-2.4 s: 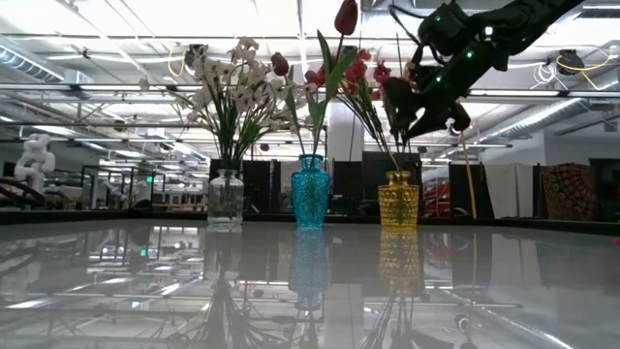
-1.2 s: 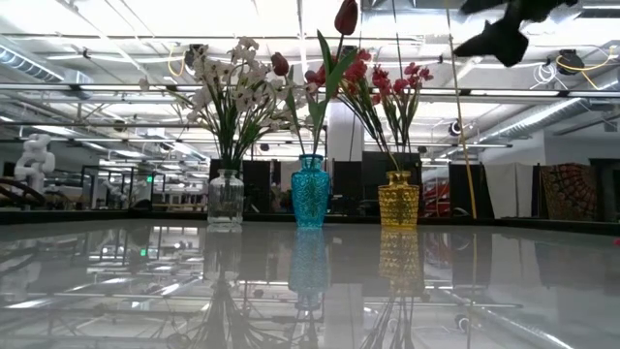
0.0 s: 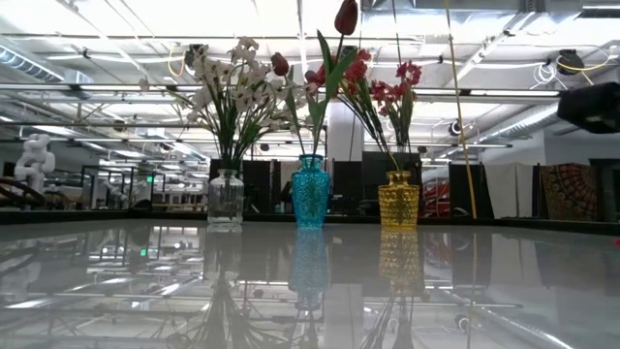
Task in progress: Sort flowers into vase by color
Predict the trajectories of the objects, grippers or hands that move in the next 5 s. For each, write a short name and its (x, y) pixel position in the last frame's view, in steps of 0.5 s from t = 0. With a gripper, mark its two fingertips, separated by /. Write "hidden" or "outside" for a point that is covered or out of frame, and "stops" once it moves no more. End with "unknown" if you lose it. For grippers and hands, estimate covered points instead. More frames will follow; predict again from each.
red flower bunch: (618, 242) (592, 231) (543, 155) hidden hidden hidden hidden hidden hidden hidden hidden

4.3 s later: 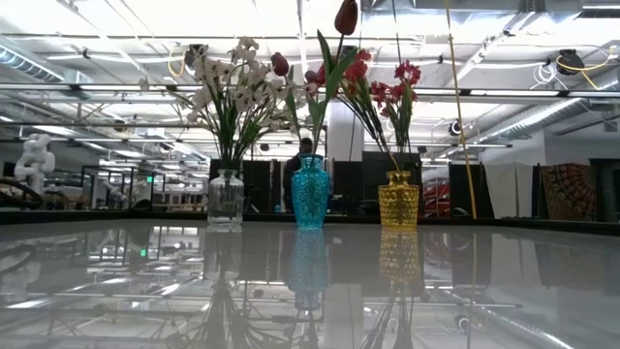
red flower bunch: hidden hidden hidden (314, 3) (392, 17) (415, 34) (407, 43) (402, 54) (397, 65) (398, 73) (404, 77)
robot's right gripper: outside outside outside outside outside outside (401, 45)/(401, 45) (394, 61)/(394, 61) (389, 76)/(389, 76) (385, 89)/(385, 89) (387, 101)/(387, 101)

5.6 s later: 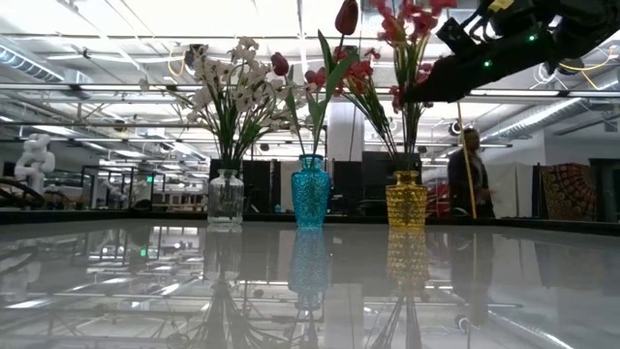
red flower bunch: (412, 82) (419, 84) (425, 85) (423, 84) (421, 84) (418, 86) stops
robot's left gripper: outside outside outside outside outside outside outside outside outside outside (213, 12)/(213, 11)
robot's right gripper: (398, 98)/(400, 98) (407, 109)/(411, 108) (426, 108)/(432, 110) (424, 94)/(426, 97) (421, 91)/(422, 91) (420, 100)/(420, 100) (434, 101)/(437, 106) (468, 42)/(460, 58) outside outside (482, 32)/(482, 32)

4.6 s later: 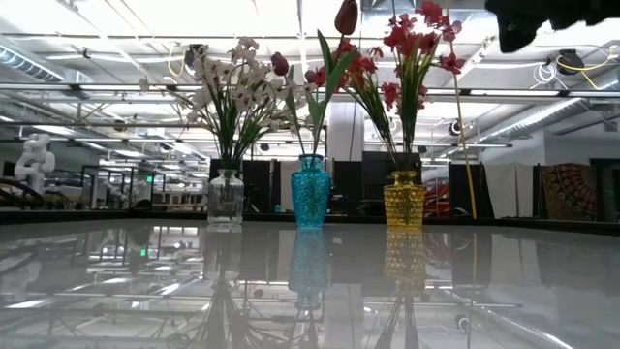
robot's left gripper: outside (211, 22)/(211, 22) (182, 45)/(182, 45) (173, 72)/(173, 72) (169, 82)/(169, 82) (163, 90)/(163, 90) (152, 75)/(152, 75) (141, 66)/(141, 66) (143, 69)/(143, 69) (153, 77)/(153, 77) (152, 76)/(152, 76)
robot's right gripper: (484, 4)/(483, 4) (484, 36)/(484, 36) (485, 74)/(485, 74) (490, 80)/(490, 80) (487, 103)/(487, 103) (483, 106)/(483, 106) (493, 91)/(493, 91) (496, 85)/(496, 85) (498, 84)/(498, 84) (495, 85)/(495, 85) (492, 88)/(492, 88)

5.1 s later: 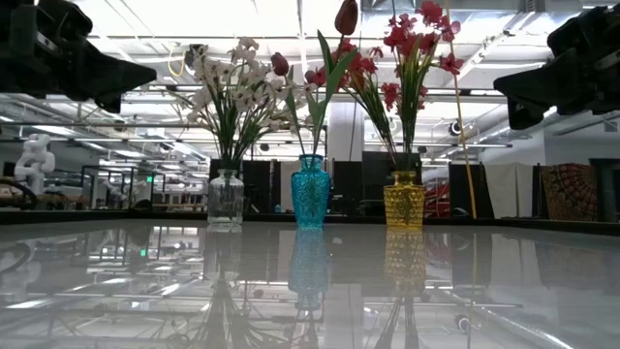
robot's left gripper: (152, 76)/(152, 76) (158, 85)/(158, 85) stops

